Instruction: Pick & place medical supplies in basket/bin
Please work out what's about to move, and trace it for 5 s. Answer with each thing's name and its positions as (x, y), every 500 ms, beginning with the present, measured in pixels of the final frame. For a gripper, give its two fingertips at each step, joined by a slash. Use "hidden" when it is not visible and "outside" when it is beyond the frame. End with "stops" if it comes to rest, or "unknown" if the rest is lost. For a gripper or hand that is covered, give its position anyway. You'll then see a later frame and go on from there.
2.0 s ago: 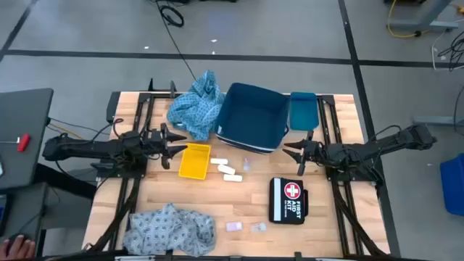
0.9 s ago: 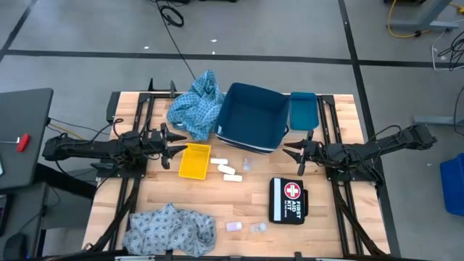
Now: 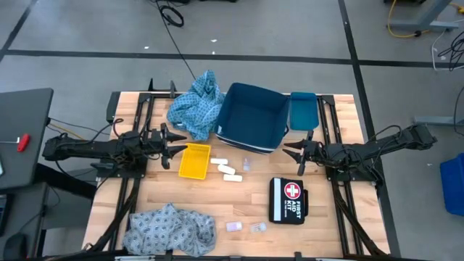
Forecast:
robot's left gripper: (187, 138)/(188, 146) (187, 138)/(188, 146) (187, 137)/(188, 145) (187, 136)/(187, 144) (187, 137)/(187, 144) (187, 141)/(187, 149) (188, 140)/(187, 151) (192, 142)/(191, 154) (198, 149)/(196, 161) (205, 148)/(204, 161) (205, 147)/(205, 159)
robot's right gripper: (282, 149)/(284, 144) (282, 149)/(284, 144) (282, 149)/(284, 144) (282, 149)/(284, 144) (282, 150)/(284, 145) (282, 148)/(283, 143) (275, 155)/(277, 144) (257, 164)/(257, 153) (244, 173)/(243, 161) (239, 182)/(237, 171) (238, 184)/(237, 173)

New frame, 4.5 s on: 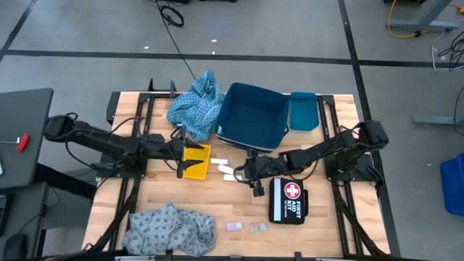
white gauze roll: (233, 178) (233, 178) (233, 178) (232, 178) (231, 182) (229, 186) (225, 190) (224, 198) (225, 199) (235, 173) (242, 148)
robot's right gripper: (239, 182)/(237, 171) (238, 184)/(237, 173) (238, 183)/(237, 173) (238, 184)/(237, 174) (235, 184)/(234, 180) (235, 188)/(235, 187) (226, 191)/(226, 190) (220, 205)/(219, 203) (228, 196)/(227, 194) (238, 173)/(237, 172) (243, 143)/(244, 142)

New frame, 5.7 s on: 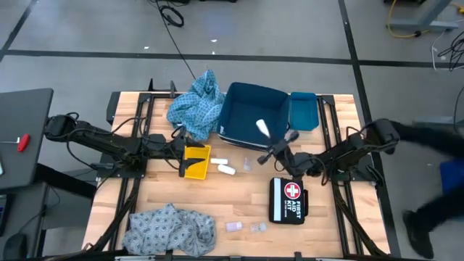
white gauze roll: (263, 128) (279, 118) (291, 110) (304, 101) (299, 101) (290, 102) (282, 104) (289, 101) (304, 98) (310, 97) (316, 94)
large dark blue fabric bin: (254, 117) (254, 117) (255, 117) (256, 117) (259, 119) (262, 121) (265, 123) stops
robot's right gripper: (264, 131)/(266, 130) (281, 121)/(282, 120) (291, 107)/(293, 106) (304, 102)/(306, 102) (304, 105)/(306, 105) (302, 105)/(304, 105) (282, 108)/(283, 107) (288, 104)/(290, 104) (303, 101)/(305, 101) (309, 102)/(311, 101) (315, 98)/(317, 97)

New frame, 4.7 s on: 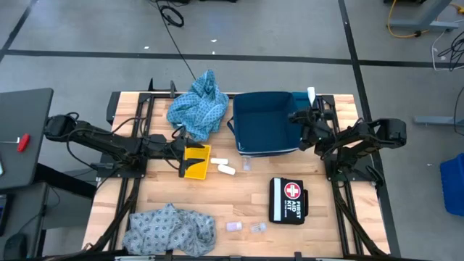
white gauze roll: (312, 96) (318, 92) (323, 88) (324, 87) (324, 86) (316, 88) (309, 94) (305, 99) hidden hidden hidden
large dark blue fabric bin: (266, 123) (267, 123) (270, 123) (270, 123) (269, 123) (264, 125) (256, 125) stops
robot's right gripper: (311, 100)/(313, 99) (318, 96)/(320, 96) (322, 92)/(323, 92) (325, 89)/(326, 89) (325, 90)/(326, 90) (315, 92)/(317, 92) (307, 99)/(309, 98) (304, 104)/(306, 104) (302, 104)/(311, 102) (296, 95)/(305, 94) (277, 102)/(284, 98)

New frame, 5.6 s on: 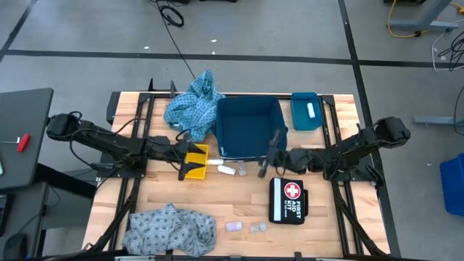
white gauze roll: (226, 170) (226, 170) (226, 170) (226, 170) (229, 170) (230, 171) (230, 176) (238, 174) (241, 173) stops
robot's left gripper: (206, 154)/(206, 166) (220, 166)/(219, 178) (220, 167)/(219, 179) (224, 168)/(224, 179) (226, 169)/(225, 178) (225, 173)/(225, 174) (227, 176)/(227, 178) (234, 174)/(234, 176) (238, 172)/(238, 174) stops
robot's right gripper: (246, 152)/(249, 142) (249, 173)/(251, 163) (250, 174)/(251, 165) (250, 174)/(251, 165) (250, 174)/(251, 165) (250, 175)/(251, 166) (252, 180)/(253, 170) (250, 176)/(251, 164) (248, 179)/(249, 167) (248, 177)/(248, 167) (243, 177)/(243, 169)

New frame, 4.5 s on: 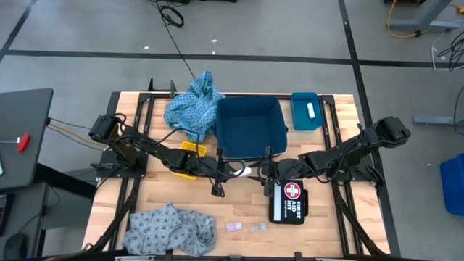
white gauze roll: (242, 173) (243, 173) (243, 173) (242, 173) (241, 173) (243, 154) (257, 132) (277, 111) (290, 98) (298, 95) (302, 98)
robot's left gripper: (238, 172)/(238, 174) (238, 172)/(238, 174) (238, 172)/(238, 174) (238, 166)/(237, 180) (238, 166)/(236, 182) (211, 153)/(211, 167) (207, 153)/(207, 167) stops
robot's right gripper: (248, 177)/(248, 167) (243, 177)/(243, 169) (243, 175)/(243, 173) (243, 175)/(243, 173) (243, 175)/(243, 172) (241, 165)/(242, 163) (263, 122)/(265, 121) (281, 108)/(283, 107) (291, 99)/(294, 99) (298, 96)/(300, 96) (302, 100)/(304, 100)

